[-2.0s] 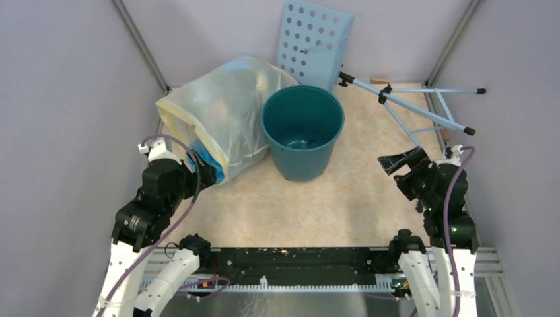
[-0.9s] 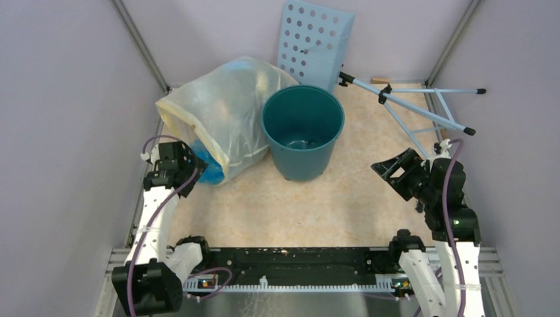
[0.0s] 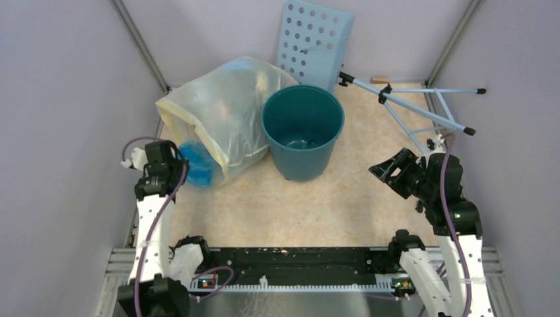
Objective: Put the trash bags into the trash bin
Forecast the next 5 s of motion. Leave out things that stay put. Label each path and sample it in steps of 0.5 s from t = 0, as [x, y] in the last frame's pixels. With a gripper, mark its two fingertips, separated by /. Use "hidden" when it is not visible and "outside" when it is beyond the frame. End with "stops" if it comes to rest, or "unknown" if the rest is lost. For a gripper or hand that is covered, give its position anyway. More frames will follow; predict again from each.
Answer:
blue plastic trash bag: [198, 163] [157, 166] [213, 127] [231, 121] [237, 136] [265, 148] [311, 160] [320, 171] [312, 208] [308, 214] [305, 216]
teal trash bin: [303, 131] [303, 131] [303, 131] [307, 129] [318, 122] [337, 117] [352, 112] [357, 117] stops
robot's left gripper: [186, 168]/[186, 168] [151, 152]/[151, 152] [191, 108]/[191, 108] [207, 99]/[207, 99] [216, 109]/[216, 109] [274, 123]/[274, 123] [301, 136]/[301, 136] [307, 150]/[307, 150] [296, 216]/[296, 216] [287, 231]/[287, 231] [285, 231]/[285, 231]
robot's right gripper: [371, 168]/[384, 178] [369, 155]/[381, 163] [353, 135]/[365, 144] [337, 108]/[352, 113] [346, 107]/[347, 107] [379, 99]/[379, 99] [391, 94]/[392, 95] [388, 81]/[409, 89] [365, 154]/[380, 158] [340, 201]/[351, 201] [315, 224]/[323, 219]

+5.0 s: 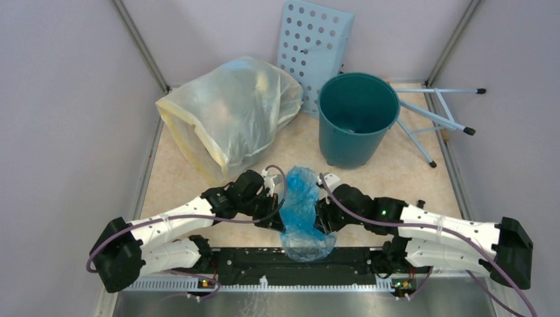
blue plastic trash bag: [305, 215] [294, 220] [298, 220] [301, 219] [302, 210] [303, 209] [304, 210] [304, 193] [297, 188] [294, 191] [293, 193]
robot's left gripper: [285, 231]/[285, 231] [272, 241]/[272, 241] [279, 237]/[279, 237] [278, 234]/[278, 234] [264, 248]/[264, 248] [273, 211]/[291, 211] [276, 211]/[288, 212] [266, 193]/[266, 193] [267, 188]/[287, 187] [289, 180]/[304, 192] [295, 172]/[309, 188]
robot's right gripper: [315, 224]/[323, 218] [327, 209]/[327, 209] [297, 223]/[311, 211] [320, 229]/[322, 227] [353, 205]/[353, 205] [338, 198]/[338, 198] [342, 199]/[342, 199] [367, 192]/[368, 192] [347, 184]/[347, 184] [331, 179]/[331, 179] [323, 174]/[323, 173]

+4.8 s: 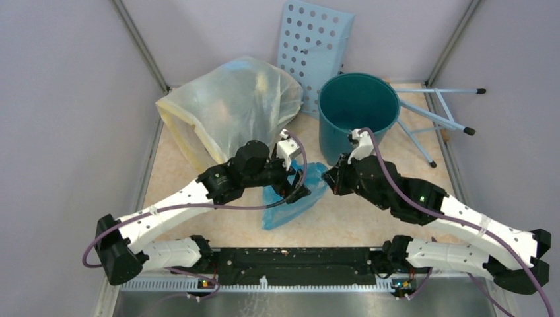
blue plastic trash bag: [293, 193] [292, 195] [295, 189] [305, 184] [314, 184] [320, 187] [323, 187] [321, 180] [317, 188] [315, 200] [312, 200]
robot's left gripper: [296, 174]/[310, 192] [298, 170]/[298, 170] [298, 157]/[298, 157] [274, 141]/[277, 142] [272, 171]/[291, 178] [284, 184]/[296, 189] [291, 185]/[305, 190] [309, 144]/[309, 144] [309, 166]/[309, 166] [313, 161]/[313, 161] [303, 164]/[312, 170]
robot's right gripper: [324, 173]/[324, 173] [313, 178]/[332, 173] [320, 188]/[327, 186] [345, 175]/[345, 175] [339, 163]/[339, 163] [340, 168]/[340, 168] [344, 162]/[344, 162] [342, 166]/[358, 167] [321, 163]/[346, 149] [314, 170]/[328, 155] [321, 159]/[322, 158]

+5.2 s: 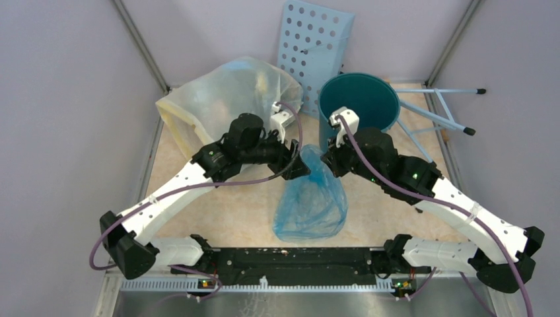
blue plastic trash bag: [311, 199] [307, 195] [307, 194] [315, 181] [321, 187] [317, 187] [313, 187] [309, 185] [309, 184] [315, 185] [320, 181]
robot's left gripper: [297, 161]/[310, 172] [287, 172]/[302, 184] [295, 169]/[295, 169] [306, 147]/[306, 147] [307, 149]/[307, 149] [312, 144]/[312, 144] [311, 147]/[311, 147] [308, 148]/[308, 148] [306, 152]/[306, 152] [303, 159]/[303, 159] [309, 161]/[309, 161]
robot's right gripper: [322, 156]/[322, 155] [320, 154]/[320, 154] [323, 154]/[323, 154] [347, 144]/[347, 144] [340, 156]/[356, 150] [322, 178]/[322, 178] [310, 183]/[310, 183] [303, 189]/[303, 189] [303, 197]/[303, 196] [308, 181]/[309, 181] [292, 170]/[292, 169]

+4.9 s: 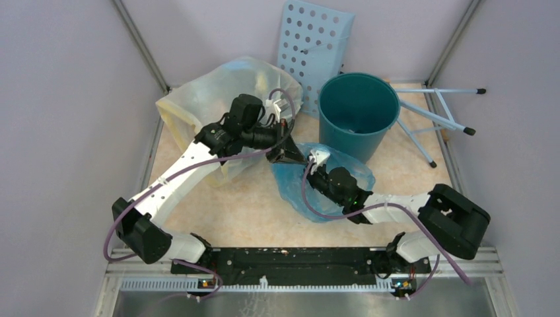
blue plastic trash bag: [321, 182] [314, 173] [319, 178] [322, 176] [322, 179] [315, 184] [318, 179] [318, 179] [313, 175] [318, 127] [328, 78]
robot's left gripper: [307, 162]/[307, 162] [314, 141]/[314, 141] [305, 153]/[305, 153] [304, 160]/[304, 160] [301, 164]/[301, 164] [290, 146]/[290, 146] [288, 142]/[288, 142] [287, 144]/[287, 144] [284, 141]/[284, 141] [281, 92]/[281, 92] [280, 37]/[280, 37]
robot's right gripper: [294, 169]/[294, 168] [290, 182]/[290, 182] [299, 177]/[299, 177] [303, 178]/[303, 178] [299, 176]/[303, 173] [303, 186]/[315, 173] [312, 185]/[325, 168] [346, 173]/[370, 160] [346, 179]/[346, 178] [352, 97]/[352, 97] [389, 18]/[390, 18]

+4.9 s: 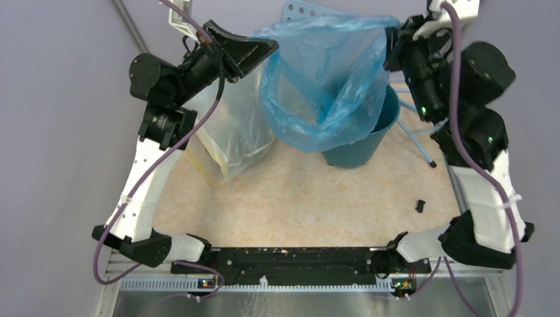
blue plastic trash bag: [325, 81] [349, 61] [357, 59] [358, 66] [356, 79] [351, 93] [350, 95] [359, 88] [360, 91] [358, 94] [357, 98]
robot's left gripper: [276, 41]/[276, 41] [308, 22]/[308, 22] [314, 18]/[314, 18] [323, 45]/[323, 45] [315, 44]/[315, 44] [318, 59]/[318, 59] [319, 62]/[319, 62] [320, 57]/[320, 57] [323, 59]/[323, 59] [323, 66]/[323, 66] [303, 61]/[303, 61]
robot's right gripper: [389, 23]/[389, 23] [407, 9]/[407, 9] [400, 4]/[400, 4] [398, 19]/[398, 19] [393, 40]/[394, 40] [379, 53]/[406, 59] [370, 93]/[388, 98] [398, 89]/[398, 89] [405, 86]/[405, 87] [391, 99]/[392, 99] [421, 99]/[421, 99]

